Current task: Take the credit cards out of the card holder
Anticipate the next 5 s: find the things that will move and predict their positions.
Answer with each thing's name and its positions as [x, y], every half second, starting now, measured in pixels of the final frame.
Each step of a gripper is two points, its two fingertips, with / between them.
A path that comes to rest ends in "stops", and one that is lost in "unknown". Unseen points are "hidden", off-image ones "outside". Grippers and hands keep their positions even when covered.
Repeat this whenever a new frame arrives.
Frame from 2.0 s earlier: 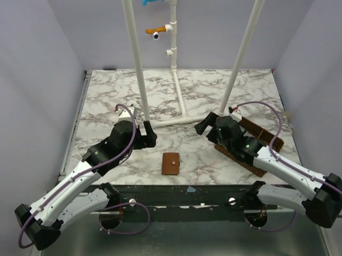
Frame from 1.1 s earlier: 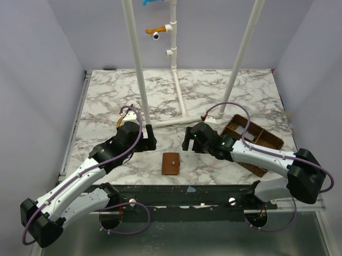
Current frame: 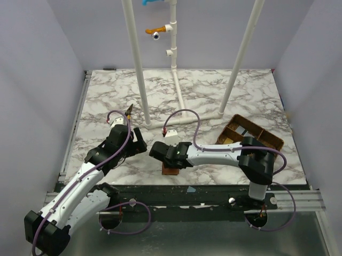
brown leather card holder: [171, 163] [171, 163] [171, 163] [171, 163] [171, 163] [172, 163] [172, 163] [170, 162] [171, 163] [172, 164] [179, 164]
robot's left gripper: [128, 150]/[146, 144] [129, 150]/[146, 145] [131, 152]/[148, 148] [145, 161]/[157, 157] [160, 164]/[164, 163] [166, 165]/[168, 164] [165, 165]/[167, 164] [159, 162]/[164, 160] [156, 162]/[163, 160] [155, 163]/[162, 161] [159, 160]/[164, 159]
robot's right gripper: [168, 162]/[175, 160] [170, 162]/[176, 161] [173, 161]/[175, 160] [174, 161]/[175, 160] [175, 161]/[175, 161] [175, 160]/[176, 160] [176, 157]/[176, 157] [175, 153]/[175, 153] [174, 150]/[174, 150] [182, 151]/[182, 151] [205, 161]/[205, 161]

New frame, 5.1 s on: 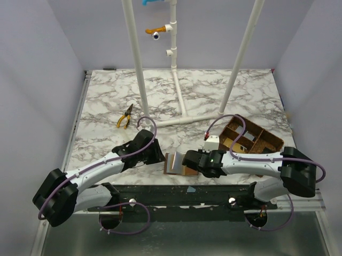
brown leather card holder: [181, 164] [176, 165] [173, 164] [175, 164] stops
robot's left gripper: [161, 160]/[165, 159] [169, 160]/[172, 160] [178, 159]/[181, 158] [180, 159]/[183, 158] [176, 156]/[179, 156] [174, 158]/[176, 158] [179, 162]/[181, 161] [180, 160]/[181, 160] [178, 160]/[179, 159] [167, 162]/[168, 162] [165, 161]/[166, 161]
robot's right gripper: [205, 162]/[205, 162] [198, 158]/[198, 158] [191, 151]/[202, 153] [189, 147]/[199, 149] [180, 151]/[186, 151] [174, 151]/[179, 152] [177, 154]/[178, 154] [182, 158]/[182, 158] [186, 161]/[186, 161] [185, 162]/[185, 162] [177, 159]/[180, 160]

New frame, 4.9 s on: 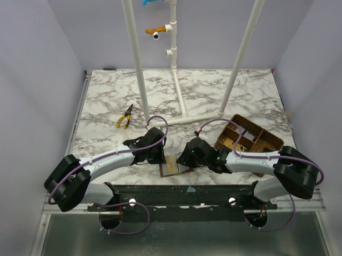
gold credit card: [172, 165] [172, 165] [173, 164] [175, 163] [175, 163] [176, 163] [177, 163] [178, 163] [180, 163] [182, 163] [185, 163]
robot's right gripper: [178, 160]/[181, 161] [177, 160]/[180, 161] [177, 162]/[179, 163] [180, 161]/[181, 162] [180, 163]/[180, 163] [181, 162]/[181, 162] [182, 162]/[182, 162] [183, 162]/[183, 162] [185, 162]/[185, 162] [188, 163]/[188, 163] [191, 163]/[191, 163]

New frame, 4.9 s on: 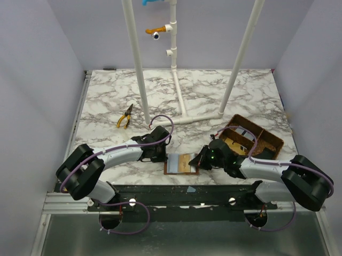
gold credit card: [184, 163] [188, 163] [186, 157] [184, 151] [178, 145] [174, 142] [174, 141] [180, 136] [193, 125] [209, 113] [218, 114]
robot's left gripper: [166, 160]/[166, 160] [166, 160]/[166, 160] [162, 162]/[162, 162] [160, 153]/[170, 152] [164, 144]/[173, 142] [173, 143]/[174, 142] [174, 141]/[174, 141] [178, 138]/[178, 138] [194, 123]/[194, 123] [209, 111]/[209, 111] [218, 114]/[218, 114]
robot's right gripper: [190, 163]/[190, 163] [193, 162]/[193, 162] [191, 157]/[191, 157] [189, 151]/[189, 151] [183, 144]/[183, 144] [179, 142]/[179, 142] [178, 140]/[183, 143] [200, 130]/[211, 137] [223, 132]/[235, 145] [233, 123]/[247, 138] [235, 127]/[251, 139]

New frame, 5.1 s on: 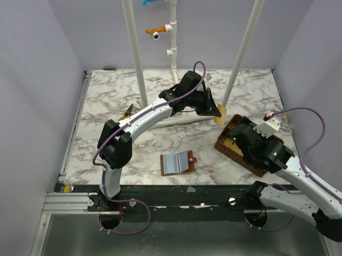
gold credit card: [220, 115] [225, 120] [228, 128] [230, 134] [230, 137] [229, 143] [229, 143] hidden hidden [228, 142] [228, 142]
robot's left gripper: [219, 114]/[219, 114] [225, 120]/[225, 120] [229, 127]/[229, 127] [231, 131]/[231, 131] [230, 133]/[230, 133] [225, 137]/[233, 135] [215, 136]/[224, 133] [190, 141]/[199, 139] [164, 154]/[174, 151] [154, 161]/[160, 159] [154, 160]/[158, 158]
robot's right gripper: [234, 128]/[251, 140] [235, 125]/[253, 135] [234, 123]/[253, 133] [235, 123]/[254, 132] [234, 124]/[253, 132] [233, 124]/[252, 133] [232, 125]/[251, 133] [217, 129]/[236, 135] [194, 142]/[212, 144] [174, 164]/[190, 162] [165, 161]/[178, 159]

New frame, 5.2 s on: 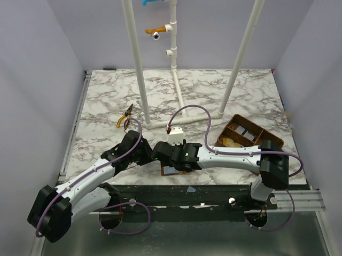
robot's left gripper: [155, 159]/[158, 157] [156, 159]/[158, 158] [157, 159]/[158, 158] [158, 158]/[159, 158] [161, 159]/[161, 159] [166, 161]/[166, 161] [170, 163]/[170, 163] [176, 160]/[176, 160] [184, 161]/[184, 161] [184, 160]/[184, 160] [180, 159]/[180, 159]
robot's right gripper: [164, 158]/[176, 157] [166, 164]/[177, 162] [168, 162]/[179, 161] [172, 160]/[176, 160] [176, 160]/[176, 160] [174, 160]/[174, 160] [174, 161]/[177, 162] [181, 156]/[186, 157] [189, 154]/[194, 155] [186, 157]/[190, 158] [181, 158]/[185, 159]

